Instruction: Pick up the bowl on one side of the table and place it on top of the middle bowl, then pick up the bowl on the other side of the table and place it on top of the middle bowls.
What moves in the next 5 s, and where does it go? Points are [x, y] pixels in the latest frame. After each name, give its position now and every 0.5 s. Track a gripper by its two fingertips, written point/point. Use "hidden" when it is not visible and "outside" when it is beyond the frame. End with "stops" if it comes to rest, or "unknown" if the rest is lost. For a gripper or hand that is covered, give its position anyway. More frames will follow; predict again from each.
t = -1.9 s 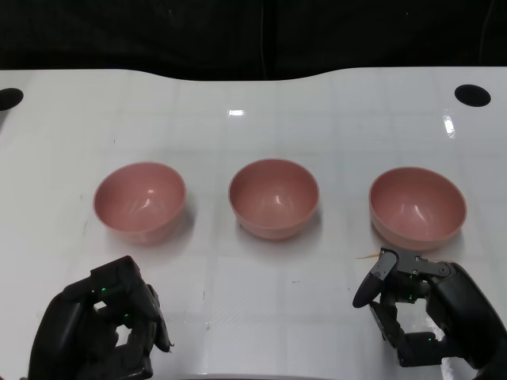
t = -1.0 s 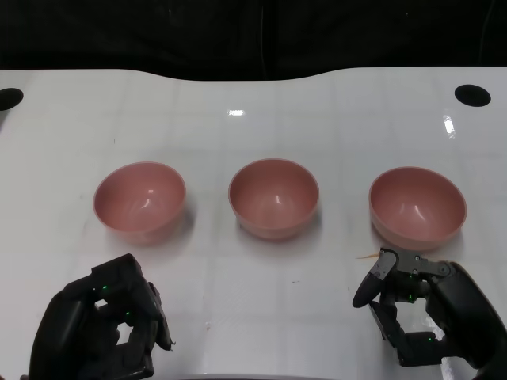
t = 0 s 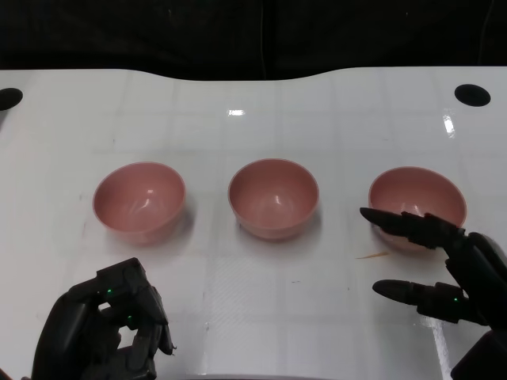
pink bowl: [417, 208] [417, 208] [417, 208] [414, 204] [409, 196] [361, 186] [313, 175] [277, 172] [284, 194] [273, 191] [274, 189]
pink bowl: [273, 199] [273, 199] [273, 199] [273, 199] [273, 199] [273, 199] [273, 199] [276, 198] [282, 194] [274, 193] [274, 193]
left gripper: [157, 323]/[170, 353] [156, 326]/[170, 356] [154, 328]/[169, 359] [157, 330]/[171, 361] [162, 330]/[174, 361] [162, 330]/[175, 361] [162, 331]/[175, 362] [163, 331]/[177, 361] [171, 332]/[183, 360] stops
right gripper: [372, 287]/[360, 210] [384, 274]/[371, 200] [395, 262]/[383, 190] [397, 250]/[389, 194] [391, 237]/[391, 207] [350, 229]/[347, 201] [309, 222]/[304, 196] [278, 220]/[268, 192] [283, 235]/[262, 194] [270, 232]/[243, 178] [274, 239]/[244, 171]

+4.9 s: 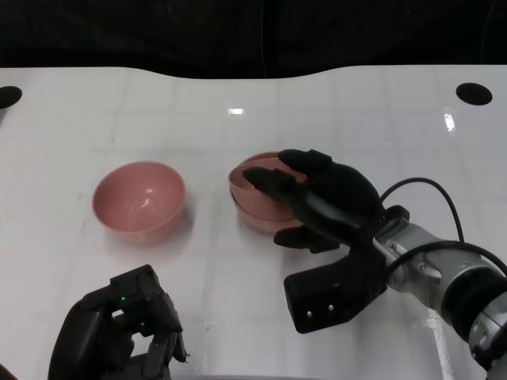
pink bowl: [140, 203] [140, 203] [140, 203] [140, 203] [140, 203] [140, 203] [140, 203] [140, 203] [130, 206] [134, 190] [143, 160]
left gripper: [170, 332]/[184, 361] [167, 331]/[180, 360] [163, 329]/[177, 359] [169, 320]/[179, 320] [181, 305]/[186, 254] [173, 281]/[179, 231] [160, 256]/[169, 218] [147, 231]/[158, 204] [150, 238]/[155, 217] [162, 226]/[160, 204] [176, 202]/[170, 177]
right gripper: [274, 239]/[242, 172] [275, 237]/[248, 168] [276, 234]/[254, 164] [307, 258]/[287, 210] [358, 300]/[338, 290] [375, 312]/[356, 312] [384, 316]/[366, 318] [393, 321]/[375, 325] [390, 323]/[373, 328] stops

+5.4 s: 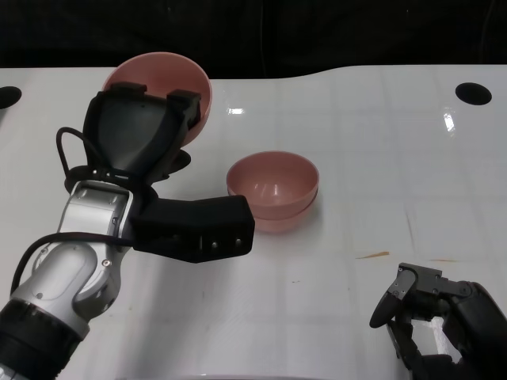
pink bowl: [157, 102] [198, 93] [244, 111] [257, 129] [269, 163] [272, 179] stops
left gripper: [190, 157]/[185, 131] [223, 153]/[222, 120] [262, 170]/[276, 131] [271, 185]/[281, 147] [277, 205]/[287, 175] [284, 213]/[300, 163] [292, 218]/[312, 133] [275, 242]/[294, 152] [241, 278]/[258, 227] [197, 306]/[217, 291] [155, 324]/[180, 336]

